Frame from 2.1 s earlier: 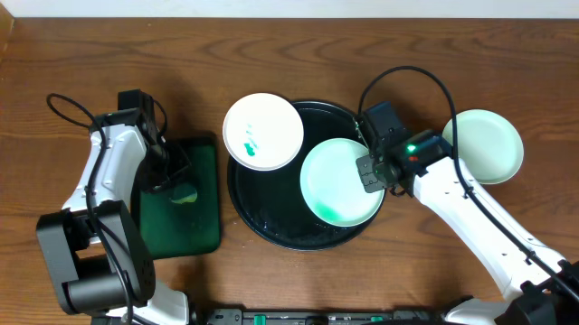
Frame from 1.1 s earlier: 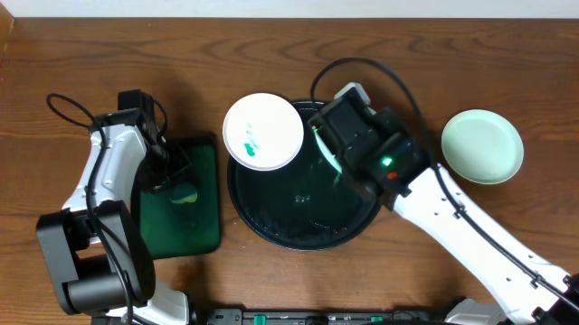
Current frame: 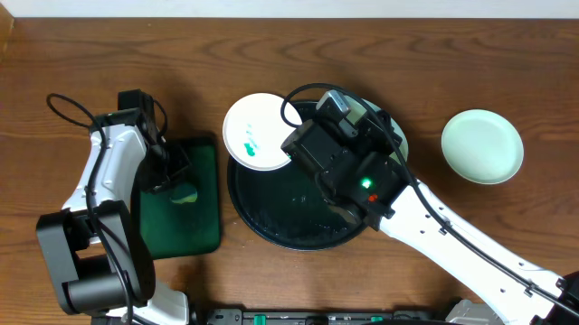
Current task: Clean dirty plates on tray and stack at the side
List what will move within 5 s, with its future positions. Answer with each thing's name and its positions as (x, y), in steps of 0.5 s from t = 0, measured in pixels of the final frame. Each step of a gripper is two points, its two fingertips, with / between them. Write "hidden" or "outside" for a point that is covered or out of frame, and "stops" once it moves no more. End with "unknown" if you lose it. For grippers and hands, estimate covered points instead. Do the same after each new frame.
pale green plate: (372, 136) (327, 151) (376, 131) (469, 146) (490, 157) (485, 153) (483, 149) stops
robot's right gripper: (385, 114)/(385, 114) (358, 132)/(358, 132) (413, 136)/(413, 136) (515, 167)/(515, 167) (522, 190)/(522, 190) (507, 186)/(507, 186) (506, 166)/(515, 180) (474, 112)/(493, 126) (335, 133)/(369, 131) (296, 143)/(325, 138) (285, 136)/(306, 131)

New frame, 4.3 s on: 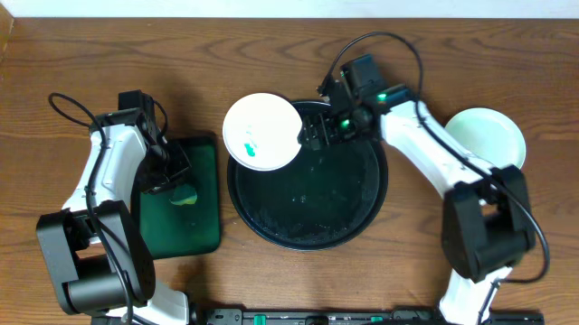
white plate: (263, 132) (261, 137) (258, 142) (260, 149) (294, 168) (296, 194) (307, 190) (320, 183) stops
green sponge: (181, 183) (181, 184) (181, 184) (181, 184) (181, 186) (185, 195) (187, 194) (203, 180) (188, 166) (168, 156) (175, 160)
robot's left gripper: (177, 184)/(179, 183) (177, 184)/(179, 183) (177, 185)/(179, 184) (177, 185)/(179, 184) (178, 187)/(181, 186) (184, 199)/(186, 198) (185, 199)/(188, 198) (208, 180)/(210, 179) (177, 169)/(179, 168) (160, 157)/(163, 156) (166, 169)/(169, 168)
robot's right gripper: (298, 141)/(329, 136) (294, 134)/(314, 130) (279, 138)/(294, 134) (295, 144)/(295, 144) (333, 154)/(333, 154) (335, 176)/(335, 176) (343, 187)/(343, 187) (360, 174)/(360, 174) (357, 178)/(357, 178) stops

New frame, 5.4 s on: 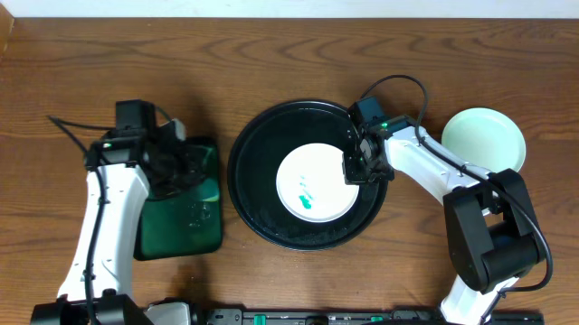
white plate: (318, 182) (318, 181) (309, 174) (301, 175) (293, 176) (289, 178) (292, 177) (295, 176) (298, 176) (299, 178) (300, 180)
green sponge: (205, 175) (277, 185) (323, 192) (309, 183) (294, 178) (274, 186) (286, 185) (306, 182) (314, 183) (313, 186) (312, 190)
robot's left gripper: (204, 176)/(206, 175) (280, 187)/(282, 187) (323, 196)/(325, 195) (318, 185)/(320, 185) (288, 183)/(290, 183) (263, 192)/(266, 192) (270, 177)/(272, 177) (309, 186)/(311, 187) (304, 170)/(306, 170) (265, 182)/(267, 181) (308, 194)/(310, 194)
robot's right gripper: (355, 179)/(355, 179) (355, 177)/(355, 177) (344, 169)/(344, 169) (331, 171)/(331, 171) (331, 175)/(331, 175) (331, 179)/(331, 179) (333, 181)/(333, 181) (336, 180)/(336, 180) stops

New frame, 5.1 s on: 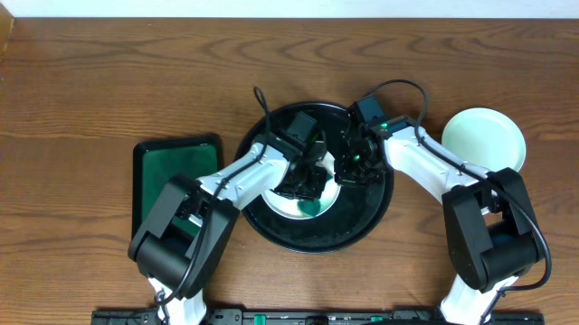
green sponge: (312, 190) (314, 174) (280, 179) (309, 186) (310, 186) (264, 175) (212, 174) (187, 190) stops
robot's left gripper: (316, 194)/(318, 195) (310, 170)/(312, 169) (268, 183)/(270, 183) (315, 191)/(317, 191) (317, 189)/(319, 188) (262, 178)/(264, 178) (203, 171)/(206, 171) (173, 189)/(186, 183) (172, 198)/(199, 186) (166, 192)/(197, 177) (166, 196)/(198, 181)
robot's right gripper: (339, 183)/(339, 183) (341, 185)/(341, 185) (340, 185)/(340, 185) (340, 185)/(340, 185) (340, 185)/(340, 185) (340, 186)/(340, 186) (339, 185)/(339, 185) (339, 185)/(339, 185) (339, 183)/(339, 183) (324, 169)/(339, 170) (321, 171)/(334, 170)

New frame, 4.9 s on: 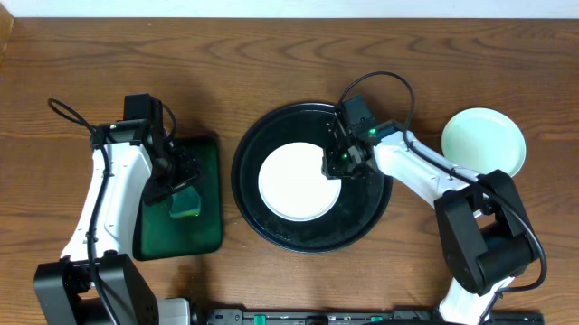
white plate: (299, 181) (292, 182) (291, 176) (308, 168) (326, 160) (342, 151) (353, 140) (360, 128) (361, 120) (344, 129) (320, 150)
robot's right gripper: (322, 171)/(335, 170) (327, 174)/(327, 174) (328, 166)/(328, 166) (350, 153)/(350, 153) (370, 148)/(370, 148) (380, 129)/(380, 129) (386, 119)/(386, 119) (369, 105)/(369, 105) (366, 101)/(366, 101) (361, 103)/(361, 103) (352, 126)/(352, 126)

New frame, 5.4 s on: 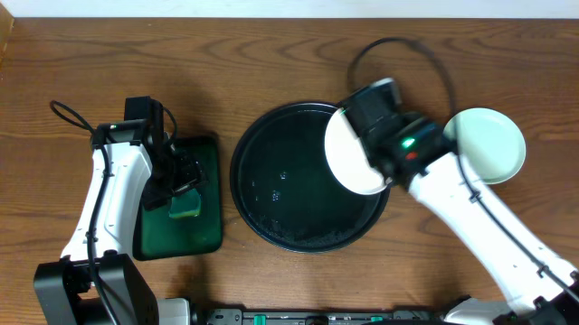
white plate: (363, 150) (412, 135) (489, 148) (484, 145) stops
robot's left gripper: (167, 200)/(201, 184) (167, 200)/(201, 184) (167, 200)/(201, 184) (167, 200)/(201, 184) (167, 201)/(201, 184) (167, 198)/(201, 182) (141, 169)/(183, 157) (82, 198)/(146, 194) (65, 306)/(140, 302) (92, 314)/(158, 311) (103, 323)/(166, 321)
robot's right gripper: (398, 132)/(398, 132) (455, 147)/(455, 147) (525, 175)/(525, 175) (520, 181)/(520, 181) (489, 152)/(514, 180) (487, 139)/(520, 170) (461, 121)/(517, 124) (454, 174)/(521, 155) (451, 199)/(517, 180) (450, 201)/(516, 182) (447, 213)/(511, 195)

